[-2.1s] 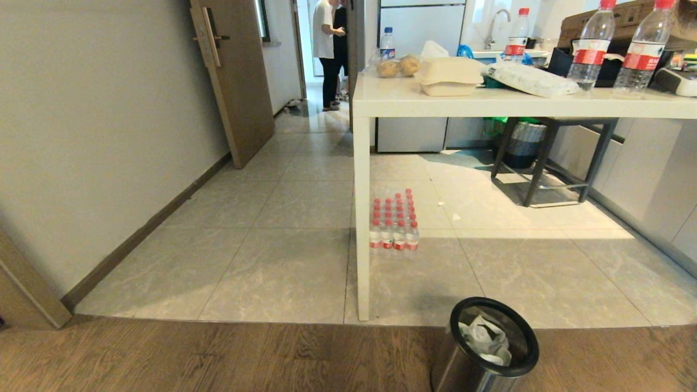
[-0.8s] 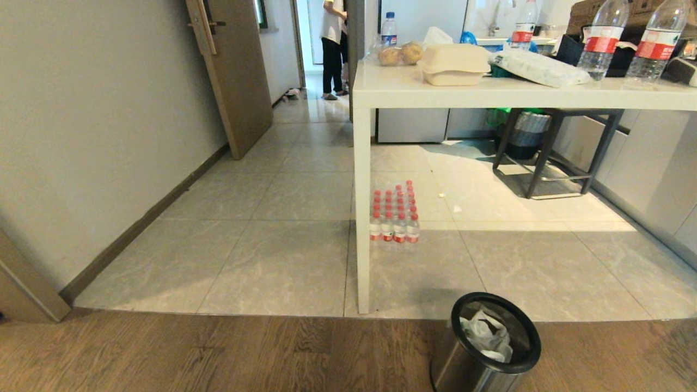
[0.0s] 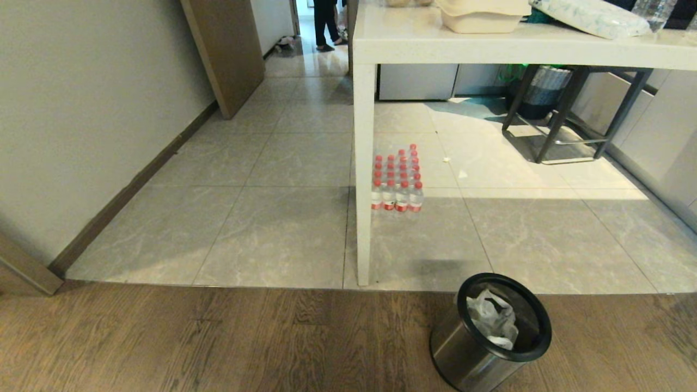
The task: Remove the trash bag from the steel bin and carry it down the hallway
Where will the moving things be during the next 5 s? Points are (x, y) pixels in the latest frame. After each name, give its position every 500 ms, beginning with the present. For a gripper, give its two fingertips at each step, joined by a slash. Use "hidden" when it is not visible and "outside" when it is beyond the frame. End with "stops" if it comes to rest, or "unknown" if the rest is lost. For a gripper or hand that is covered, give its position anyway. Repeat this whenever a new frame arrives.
steel bin outer shell with black rim: (490, 333) (494, 322) (495, 318) (495, 318) (495, 318) (495, 318) (495, 318) (495, 318) (495, 318) (495, 318) (503, 313)
white plastic trash bag: (492, 321) (498, 310) stops
robot's right gripper: outside outside outside outside (642, 271)/(643, 271) (570, 270)/(601, 275) (538, 278)/(578, 282) (528, 284)/(571, 286) (531, 289)/(576, 289) (535, 298)/(570, 296) (547, 297)/(558, 296)

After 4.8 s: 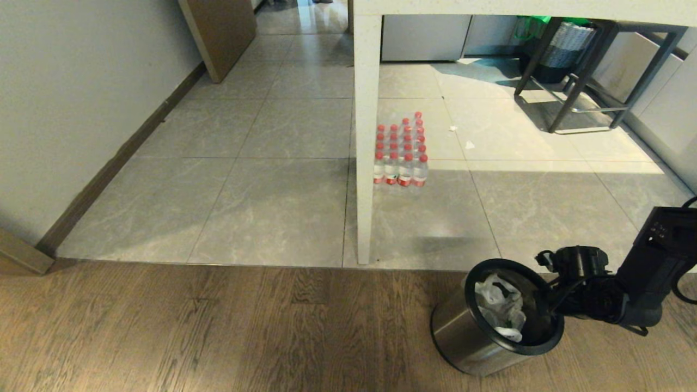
steel bin outer shell with black rim: (495, 318) (515, 306) (535, 293) (568, 281) (618, 271) (636, 264) (643, 254) (645, 265) (650, 297) (644, 316) (641, 327)
robot's right gripper: (541, 299)/(561, 297) (551, 287)/(563, 286) (572, 266)/(585, 264) (630, 248)/(645, 246) outside outside outside outside outside outside outside

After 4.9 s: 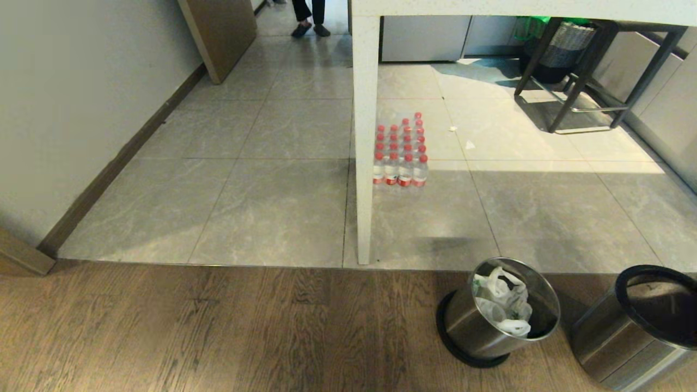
robot's right gripper: outside outside (695, 318)/outside outside (682, 287)/(683, 287) (586, 274)/(587, 274) (555, 292)/(558, 292) (522, 308)/(550, 302) (526, 328)/(561, 311) (520, 334)/(557, 314) (512, 325)/(548, 305)

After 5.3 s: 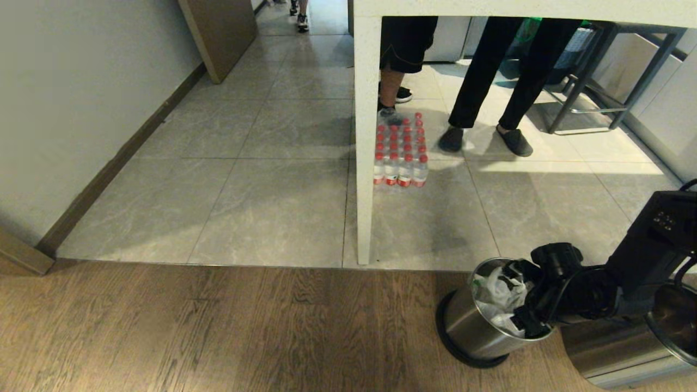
white plastic trash bag: (500, 306) (500, 306) (500, 306) (500, 306) (500, 306) (500, 306) (500, 306) (503, 300) (506, 294) stops
robot's right gripper: (508, 322)/(545, 302) (503, 313)/(539, 296) (492, 300)/(530, 288) (487, 300)/(524, 291) (484, 301)/(522, 292) (484, 302)/(522, 293) (484, 302)/(522, 293) (484, 301)/(522, 293) (484, 301)/(522, 292) (486, 298)/(524, 291) (491, 300)/(516, 295)

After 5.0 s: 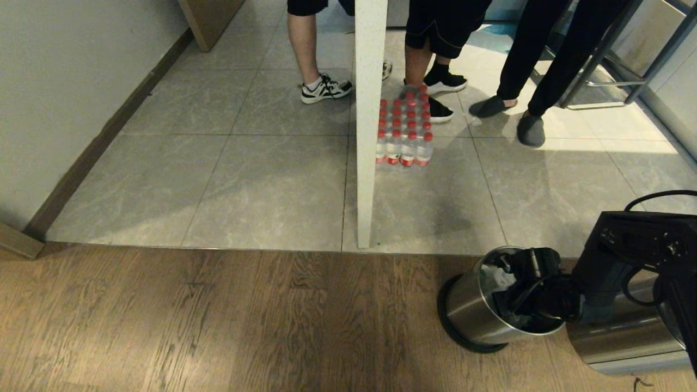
white plastic trash bag: (506, 293) (507, 292) (513, 291) (519, 290) (528, 287) (535, 284) stops
robot's right gripper: (491, 300)/(516, 295) (503, 297)/(504, 297) (514, 277)/(515, 277) (540, 263)/(542, 263) (568, 267)/(569, 267) (592, 258)/(593, 258) (615, 272)/(617, 272) (591, 271)/(593, 271) (561, 267)/(562, 267) (543, 262)/(545, 262) (529, 262)/(561, 259)

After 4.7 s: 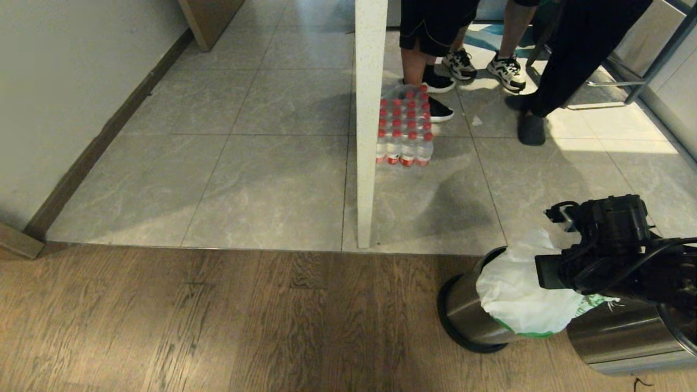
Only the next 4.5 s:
robot's right gripper: (535, 263)/(551, 262) (531, 258)/(572, 256) (549, 265)/(602, 268) (565, 272)/(625, 286) (579, 276)/(638, 298) (574, 275)/(627, 305) (571, 289)/(619, 327) (565, 287)/(610, 325) (557, 267)/(596, 303) (551, 263)/(588, 298)

